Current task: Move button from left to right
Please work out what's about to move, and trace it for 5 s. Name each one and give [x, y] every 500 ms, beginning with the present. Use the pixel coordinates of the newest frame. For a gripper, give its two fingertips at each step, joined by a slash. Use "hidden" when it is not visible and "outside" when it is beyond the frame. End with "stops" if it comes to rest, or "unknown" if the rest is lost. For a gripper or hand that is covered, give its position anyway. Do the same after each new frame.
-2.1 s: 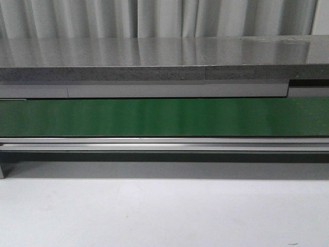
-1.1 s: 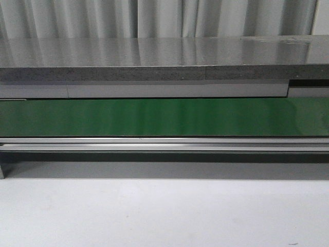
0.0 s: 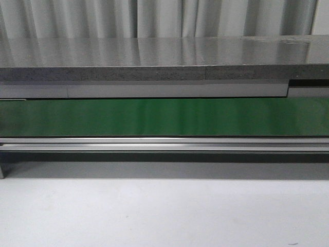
black push button with yellow cap: hidden hidden [0, 104] [10, 107] [30, 108] [52, 108] [74, 107] [98, 107] [121, 107] [144, 107] [167, 107]

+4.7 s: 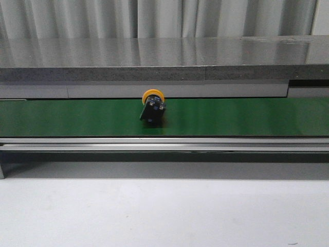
black push button with yellow cap: [153, 107] [177, 107] [201, 107] [225, 107] [249, 107] [275, 107] [299, 107] [321, 106] [323, 104] [327, 69] hidden
robot's right gripper: outside outside outside outside outside outside outside [309, 97]/outside [317, 106]/outside [322, 77]/outside outside

